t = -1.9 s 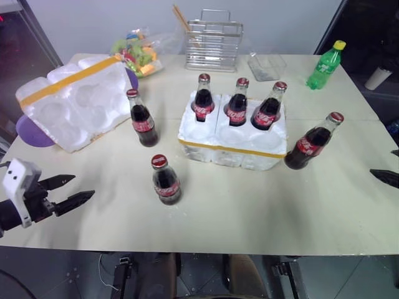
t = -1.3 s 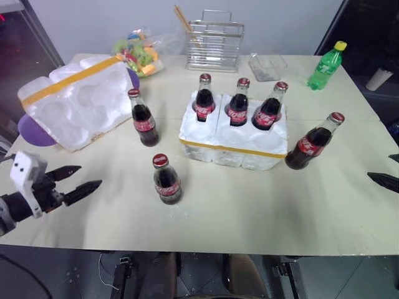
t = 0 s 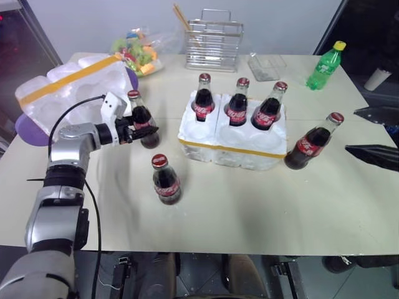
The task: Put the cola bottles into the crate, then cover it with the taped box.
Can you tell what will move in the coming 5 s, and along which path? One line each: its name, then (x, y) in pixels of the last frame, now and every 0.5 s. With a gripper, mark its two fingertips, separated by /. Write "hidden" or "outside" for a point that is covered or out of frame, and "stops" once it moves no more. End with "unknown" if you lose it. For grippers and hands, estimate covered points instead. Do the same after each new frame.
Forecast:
glass cola bottle: (144, 121) (186, 98) (221, 87) (232, 105) (243, 122) (237, 124) stops
glass cola bottle: (166, 181) (168, 180) (169, 179) (169, 179) (169, 179) (166, 179) (169, 177) (169, 177) (170, 176) (176, 151) (188, 110)
left gripper: (148, 117)/(160, 128) (194, 96)/(201, 110) (228, 87)/(234, 102) (232, 97)/(235, 115) (235, 107)/(237, 129) (194, 62)/(197, 85) (134, 127)/(139, 154) (151, 157)/(158, 186) (171, 161)/(178, 189) (181, 141)/(190, 163) (195, 105)/(202, 121)
right gripper: (353, 112)/(344, 148) (360, 118)/(346, 149) (373, 122)/(353, 150) (378, 121)/(354, 146) (383, 120)/(356, 141) (359, 117)/(341, 140) (338, 133)/(329, 163) (332, 140)/(328, 174) (333, 138)/(328, 173) (333, 137)/(325, 169) (333, 135)/(323, 165)

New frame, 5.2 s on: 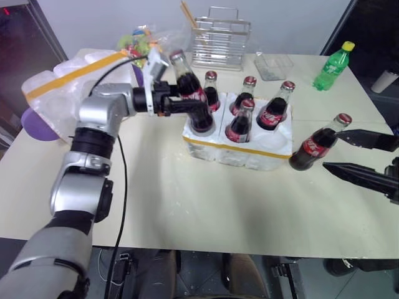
glass cola bottle: (193, 94) (205, 119) (198, 120) stops
glass cola bottle: (319, 144) (317, 143) (312, 141) (313, 140) (314, 135) (301, 118) (275, 119) (268, 127) stops
left gripper: (201, 90)/(206, 105) (197, 109)/(204, 136) (177, 111)/(181, 139) (189, 138)/(195, 170) (191, 135)/(199, 166) (189, 134)/(198, 165) (179, 132)/(188, 162) (124, 130)/(133, 155) (25, 115)/(36, 134) outside (42, 114)/(47, 133)
right gripper: (334, 134)/(322, 164) (341, 141)/(322, 164) (340, 157)/(313, 166) (326, 142)/(302, 147) (317, 132)/(297, 140) (304, 120)/(283, 129) (279, 119)/(258, 131) (284, 113)/(262, 131) (306, 108)/(293, 132) (323, 107)/(310, 131) (332, 109)/(318, 131)

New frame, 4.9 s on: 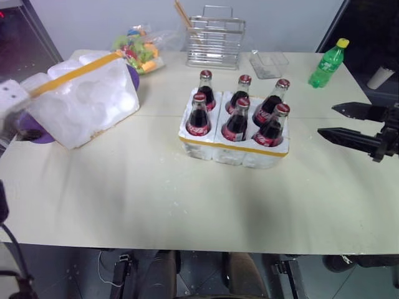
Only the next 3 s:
taped foam box with purple handles: (77, 99) (80, 94) (99, 70) (185, 28) (208, 57) (230, 87) (243, 105)
left gripper: (39, 113)/(46, 133) (49, 118)/(52, 129) (63, 101)/(65, 108) (121, 59)/(123, 69) (134, 71)/(137, 89) (146, 83)/(150, 108) (138, 93)/(148, 125)
right gripper: (331, 108)/(317, 130) (336, 111)/(322, 135) (338, 112)/(323, 138) (338, 116)/(322, 141) (344, 119)/(326, 143) (349, 122)/(330, 144) (351, 126)/(330, 149)

